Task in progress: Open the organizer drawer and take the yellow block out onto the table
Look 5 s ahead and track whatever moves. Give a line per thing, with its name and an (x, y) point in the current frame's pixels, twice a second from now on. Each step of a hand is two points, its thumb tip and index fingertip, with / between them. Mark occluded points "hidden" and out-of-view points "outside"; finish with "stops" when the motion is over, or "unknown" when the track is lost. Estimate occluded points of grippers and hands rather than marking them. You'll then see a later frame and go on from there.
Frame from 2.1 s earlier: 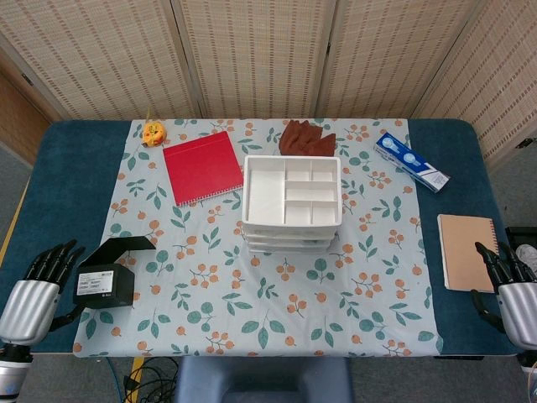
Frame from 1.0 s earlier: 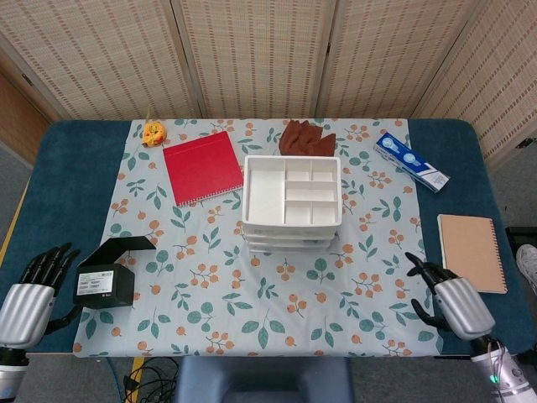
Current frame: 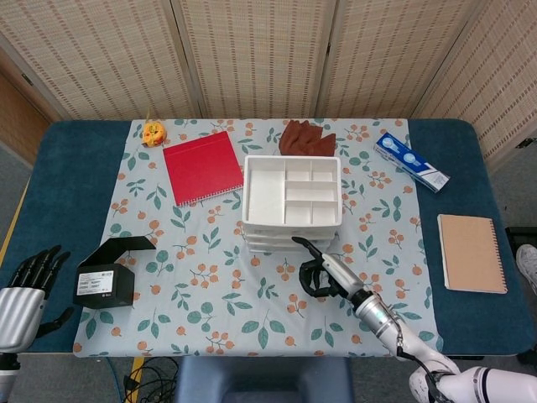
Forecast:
clear plastic drawer: (291, 209) (291, 209) (290, 209) (288, 210) (287, 218) (287, 218) (287, 218) (287, 218) (287, 220) (288, 231) (289, 250)
yellow block: hidden hidden hidden hidden (311, 230) (311, 230) (311, 230) hidden hidden (313, 239) (316, 255)
wooden stick: hidden hidden hidden hidden (268, 235) (268, 235) (268, 235) (268, 235) (268, 237) (268, 247) (269, 265)
black round cap: hidden hidden hidden hidden (293, 236) (293, 236) (293, 236) (293, 236) (293, 238) (295, 249) (297, 265)
shiny metal piece: hidden hidden hidden hidden hidden hidden hidden hidden hidden (267, 253) (269, 272)
left robot hand: (72, 308)/(70, 253) (74, 308)/(72, 253) (72, 308)/(70, 253) (71, 309)/(69, 254) (74, 308)/(73, 253) (76, 308)/(76, 253) (79, 306)/(79, 252) (81, 306)/(81, 252) stops
right robot hand: (303, 281)/(292, 238) (290, 277)/(278, 235) (286, 274)/(274, 235) (284, 276)/(271, 238) (288, 285)/(270, 256) (297, 291)/(279, 259) (313, 275)/(296, 238) (315, 271)/(300, 236) (316, 270)/(300, 240) (320, 277)/(305, 255) (325, 294)/(309, 273)

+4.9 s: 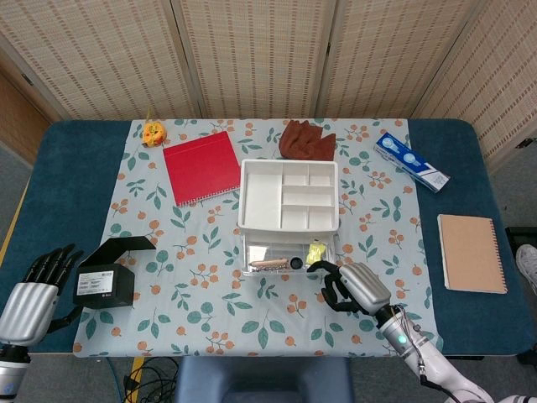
clear plastic drawer: (289, 247) (290, 261) (291, 267) stops
yellow block: (315, 253) (318, 264) (317, 269) (317, 272) (316, 273) (316, 273) hidden hidden hidden hidden hidden
wooden stick: (268, 263) (271, 276) (272, 283) stops
black round cap: (296, 263) (300, 276) (301, 282) (301, 284) (300, 284) (300, 284) (300, 284) (300, 284) (300, 284) (296, 285) (292, 283)
shiny metal piece: (268, 269) (272, 283) (274, 290) (274, 293) stops
left robot hand: (82, 306)/(83, 251) (84, 306)/(86, 251) (85, 306)/(88, 251) (82, 307)/(82, 252) (76, 308)/(76, 253) (76, 310)/(76, 254) (76, 311)/(75, 256) stops
right robot hand: (324, 291)/(308, 270) (331, 305)/(313, 284) (338, 312)/(318, 283) (342, 298)/(319, 262) (326, 279)/(297, 250) (310, 280)/(289, 261) (310, 280)/(292, 265) (309, 279)/(291, 267) (306, 279)/(289, 267) (303, 279)/(286, 269) (301, 278)/(286, 271)

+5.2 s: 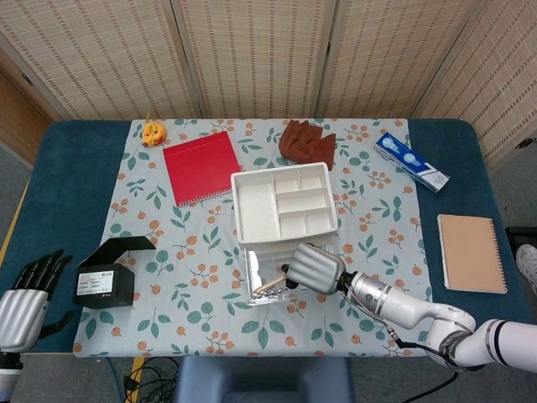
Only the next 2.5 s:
yellow block: hidden (314, 251) (356, 256) (371, 268) (354, 280) (352, 283)
left robot hand: (73, 311)/(71, 256) (77, 309)/(76, 253) stops
right robot hand: (300, 276)/(288, 271) (310, 264)/(297, 255) (362, 261)/(349, 245) (380, 271)/(368, 253) (373, 279)/(359, 258) (410, 267)/(395, 231)

